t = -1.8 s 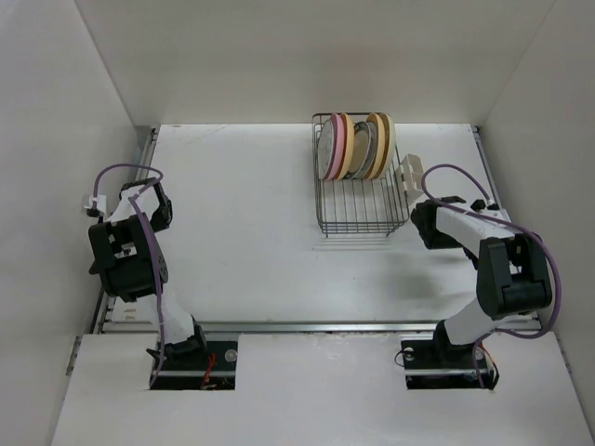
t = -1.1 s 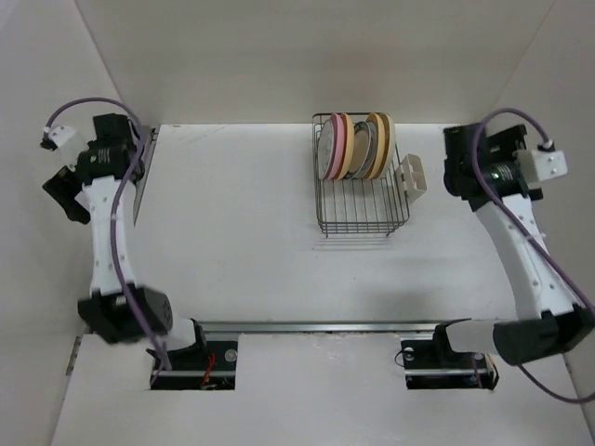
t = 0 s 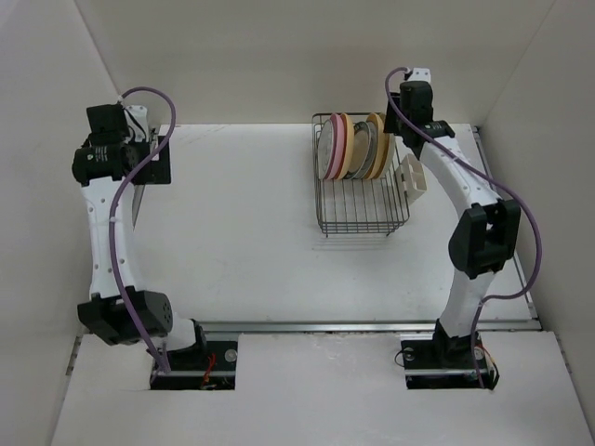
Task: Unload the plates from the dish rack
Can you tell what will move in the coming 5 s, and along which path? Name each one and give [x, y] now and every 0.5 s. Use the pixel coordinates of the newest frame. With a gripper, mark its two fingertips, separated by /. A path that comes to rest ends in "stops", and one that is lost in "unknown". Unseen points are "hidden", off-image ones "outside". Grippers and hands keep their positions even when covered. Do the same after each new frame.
cream plate: [384, 146] [384, 146] [391, 133] [406, 108] [411, 94] [345, 143] [279, 193] [247, 218] stops
robot's left gripper: [121, 177]/[164, 177] [136, 180]/[175, 176] [142, 182]/[180, 177] [153, 178]/[191, 176] [159, 177]/[197, 175] [177, 180]/[213, 178] [173, 186]/[210, 184] [186, 209]/[220, 207] [170, 215]/[205, 211] [158, 211]/[194, 207] [157, 211]/[193, 207]
robot's right gripper: [392, 122]/[408, 123] [390, 129]/[403, 129] [400, 130]/[402, 130] [420, 99]/[421, 99] [417, 71]/[419, 71] [278, 159]/[279, 158] [266, 197]/[267, 197] [262, 200]/[277, 196] [313, 113]/[336, 112] [369, 125]/[385, 126] [382, 129]/[387, 129]

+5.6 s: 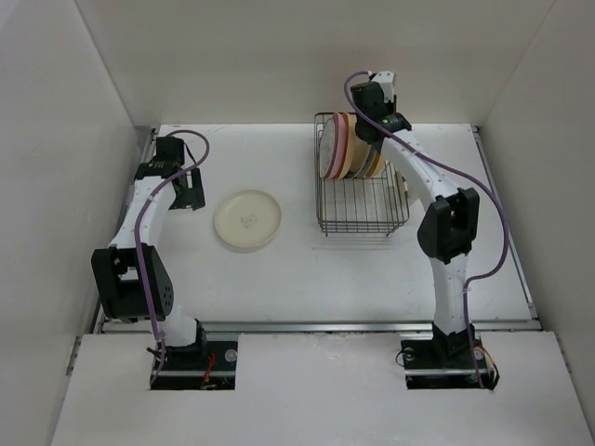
yellow plate: [377, 145] [376, 145] [376, 146] [376, 146] [376, 145] [377, 145] [388, 141] [405, 129] [418, 114] [429, 93] [326, 158]
white plate with thin dark rim: [365, 150] [365, 150] [365, 150] [365, 150] [365, 150] [365, 150] [375, 151] [385, 154] stops
plate with green lettered rim: [358, 150] [358, 150] [358, 150] [358, 150] [358, 150] [358, 150] [367, 151] [377, 153] stops
yellow plate: [345, 146] [345, 146] [345, 146] [345, 146] [345, 146] [345, 146] [356, 147] [365, 148] stops
wire dish rack: [360, 175] [360, 175] [360, 175] [360, 175] [360, 175] [360, 175] [368, 176] [375, 178] stops
robot's right gripper: [387, 124]/[395, 124] [392, 119]/[399, 119] [383, 116]/[400, 117] [376, 126]/[389, 126] [381, 129]/[386, 129] [389, 127]/[392, 126] [404, 119]/[405, 119] [418, 115]/[419, 115] [437, 102]/[437, 102] [453, 84]/[454, 84] [302, 126]/[303, 126]

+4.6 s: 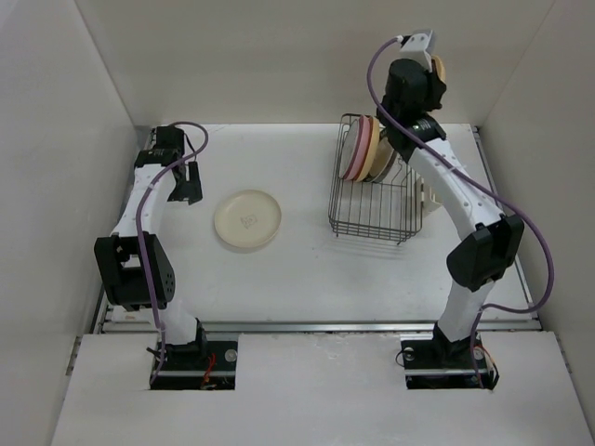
yellow plate: [430, 90] [307, 171] [250, 217] stops
white plate with thin dark rim: [388, 155] [388, 155] [388, 155] [388, 155] [388, 155] [388, 155] [388, 155] [384, 131] [380, 104] [329, 124] [279, 166]
robot's left gripper: [153, 205]/[189, 202] [159, 203]/[195, 201] [158, 204]/[194, 202] [158, 205]/[195, 203] [164, 202]/[201, 201] [167, 202]/[203, 202] [167, 202]/[203, 202] [167, 202]/[204, 202] [196, 197]/[229, 197] [236, 183]/[259, 179] [233, 182]/[252, 179]
robot's right gripper: [443, 84]/[443, 84] [288, 139]/[288, 139] [264, 199]/[277, 192] [278, 151]/[302, 143] [400, 116]/[412, 120] [404, 139]/[409, 141] [402, 150]/[402, 150] [413, 127]/[413, 127] [438, 99]/[439, 99] [308, 139]/[309, 139] [280, 165]/[280, 165]

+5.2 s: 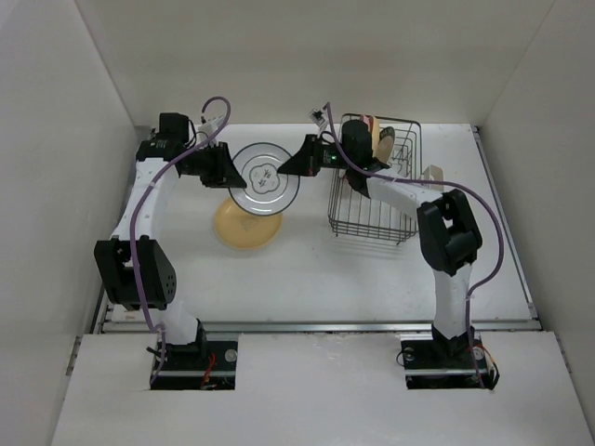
white plate with thin dark rim: [264, 178] [257, 179] [249, 178] [271, 214] [296, 263] stops
plate with green lettered rim: [380, 154] [380, 154] [380, 154] [380, 154] [380, 154] [380, 154] [380, 154] [380, 154] [393, 132] [364, 141] [308, 206]
robot's left gripper: [243, 185]/[246, 184] [231, 185]/[235, 185] [199, 174]/[202, 174] [251, 211]/[254, 211] [279, 254]/[281, 255] [277, 246]/[282, 249] [272, 231]/[284, 238] [268, 226]/[281, 232] [263, 219]/[276, 226] [254, 208]/[268, 214] [199, 195]/[216, 196]
robot's right gripper: [277, 171]/[277, 171] [271, 173]/[282, 171] [326, 118]/[346, 117] [327, 157]/[346, 156] [346, 161]/[367, 160] [381, 145]/[401, 152] [395, 143]/[413, 149] [390, 152]/[392, 153] [405, 131]/[405, 131] [422, 114]/[422, 114] [305, 245]/[305, 245]

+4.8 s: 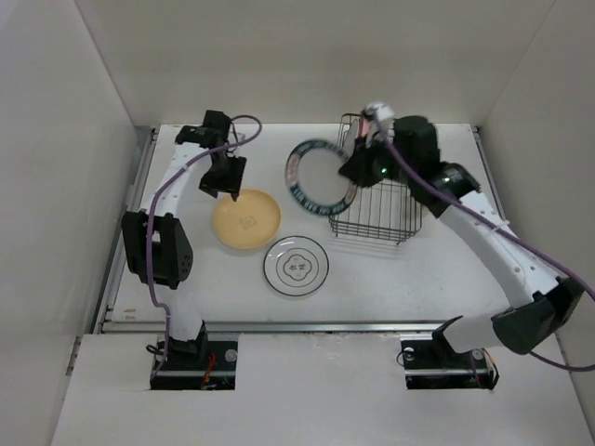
plate with green lettered rim: [322, 177] [291, 243] [288, 255] [292, 253] [296, 254] [298, 258] [299, 265] stops
robot's left gripper: [219, 196]/[236, 199] [203, 200]/[221, 201] [202, 199]/[220, 200] [202, 199]/[220, 200] [203, 199]/[220, 200] [202, 199]/[220, 200] [203, 200]/[220, 201] [202, 201]/[219, 201] [199, 200]/[216, 201] [195, 199]/[213, 201] [190, 200]/[208, 201]
robot's right gripper: [340, 170]/[340, 170] [300, 245]/[300, 244] [299, 250]/[300, 250] [304, 242]/[304, 242] [305, 247]/[314, 242] [303, 247]/[318, 237] [308, 254]/[323, 243] [313, 260]/[328, 250] [314, 198]/[333, 192] [370, 125]/[385, 130] [372, 132]/[383, 135]

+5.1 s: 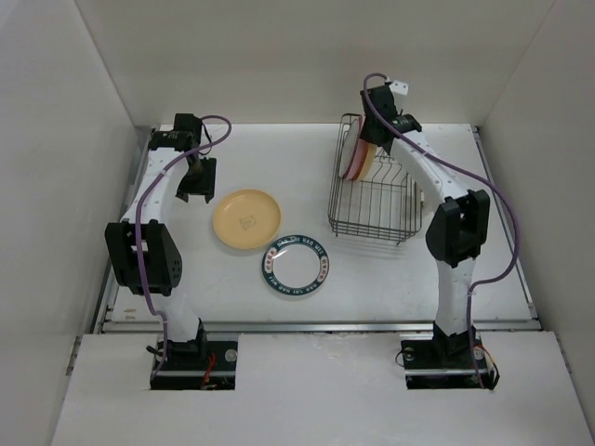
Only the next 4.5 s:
yellow plate: [367, 149] [369, 147] [380, 133] [366, 115] [320, 126] [258, 196] [256, 202] [240, 214] [247, 218] [247, 218]
robot's left gripper: [189, 200]/[207, 201] [190, 200]/[207, 201] [190, 197]/[208, 198] [193, 197]/[211, 197] [222, 182]/[244, 183] [222, 189]/[238, 190] [221, 197]/[224, 197] [208, 214]/[211, 214] [199, 216]/[223, 218] [187, 204]/[213, 208]
robot's right gripper: [372, 134]/[382, 137] [380, 136]/[385, 137] [401, 121]/[404, 121] [419, 102]/[423, 102] [319, 121]/[322, 120] [273, 176]/[275, 174] [266, 183]/[279, 176] [281, 156]/[301, 149] [288, 154]/[311, 148] [374, 112]/[390, 117]

